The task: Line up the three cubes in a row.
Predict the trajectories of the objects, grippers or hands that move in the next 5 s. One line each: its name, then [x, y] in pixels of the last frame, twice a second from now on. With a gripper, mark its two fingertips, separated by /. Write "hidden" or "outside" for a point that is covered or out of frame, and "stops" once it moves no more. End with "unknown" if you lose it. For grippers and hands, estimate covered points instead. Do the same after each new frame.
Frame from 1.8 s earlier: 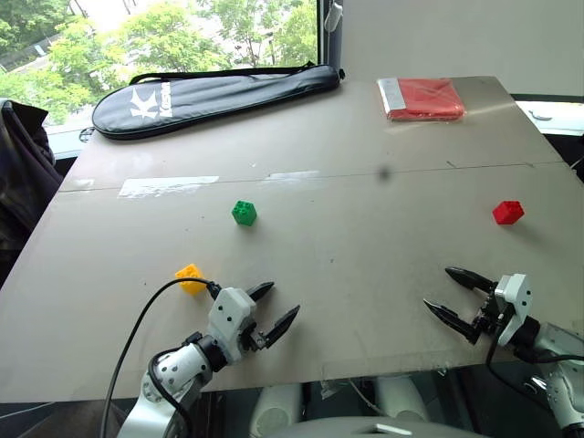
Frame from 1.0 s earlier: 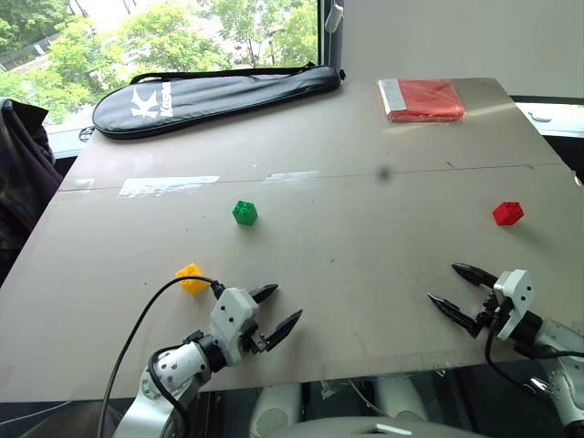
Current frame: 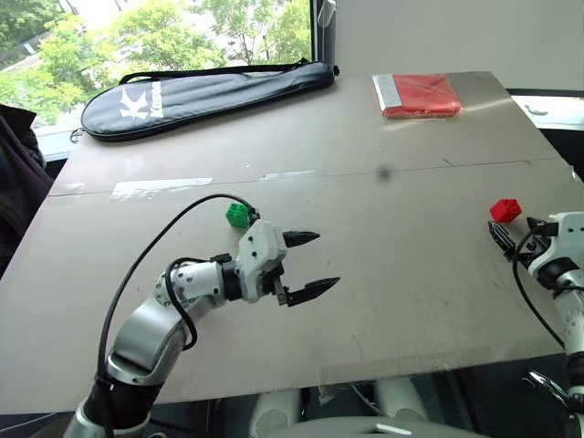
red cube: [507, 213] [474, 219] [441, 225] [418, 246] [408, 255] stops
green cube: [238, 215] [238, 215] [238, 215] [238, 215] [238, 215] [238, 215] [238, 215] [239, 215] [240, 214] [243, 214] [252, 209]
left gripper: [320, 235]/[340, 278] [320, 234]/[338, 277] [319, 232]/[336, 276] [312, 241]/[325, 288] [307, 245]/[320, 292] [302, 247]/[316, 293] [294, 242]/[314, 286] [265, 229]/[292, 261] [231, 214]/[265, 232] [226, 206]/[263, 218] [244, 201]/[274, 211]
right gripper: [527, 218]/[488, 221] [487, 216]/[461, 224] [446, 214]/[434, 228] [418, 228]/[415, 253] [403, 231]/[406, 266] [398, 231]/[404, 271] [412, 226]/[416, 266] [420, 223]/[422, 264] [428, 220]/[428, 264] [431, 214]/[428, 259] [435, 210]/[428, 253]

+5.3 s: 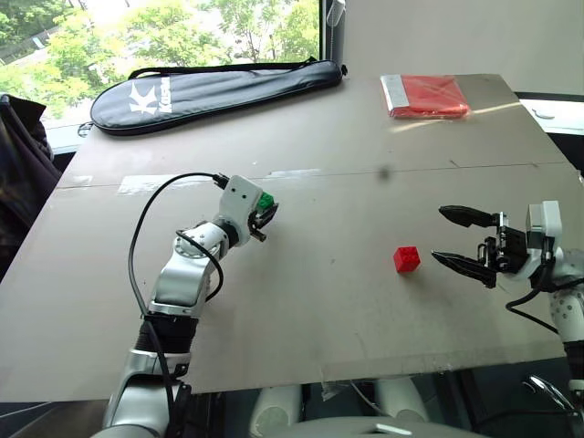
green cube: [263, 202] [317, 224] [355, 249] [358, 259] [361, 265] stops
yellow cube: hidden hidden [189, 280] [189, 280] [189, 280] [188, 283] [185, 290] [193, 277] [189, 275] [188, 269] [214, 267]
left gripper: [258, 196]/[278, 203] [315, 217]/[333, 233] [357, 243]/[369, 264] [362, 248]/[373, 276] [367, 249]/[377, 285] [335, 236]/[350, 271] [256, 211]/[286, 237] [143, 276]/[194, 271] [165, 276]/[205, 273] [176, 277]/[203, 273] [206, 275]/[225, 276]
right gripper: [439, 209]/[431, 252] [449, 230]/[439, 272] [460, 250]/[449, 291] [461, 249]/[450, 290] [461, 248]/[449, 288] [454, 245]/[444, 287] [435, 238]/[433, 285] [422, 235]/[425, 284] [421, 231]/[423, 280] [424, 230]/[423, 280] [427, 233]/[424, 281]

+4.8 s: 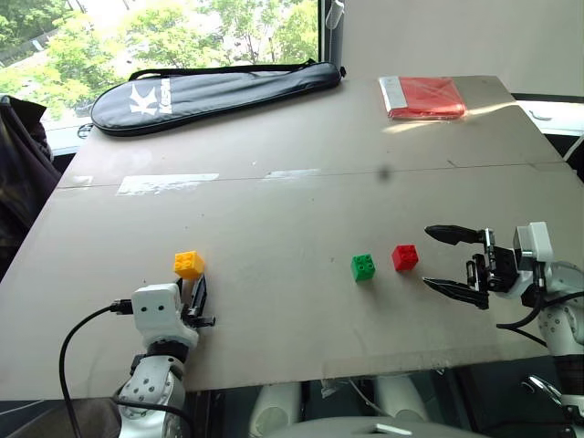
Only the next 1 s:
yellow cube: [189, 266] [251, 270] [313, 275]
left gripper: [182, 276]/[203, 273] [243, 274]/[256, 280] [304, 272]/[309, 288]
right gripper: [424, 230]/[422, 278] [432, 237]/[427, 285] [440, 244]/[432, 291]

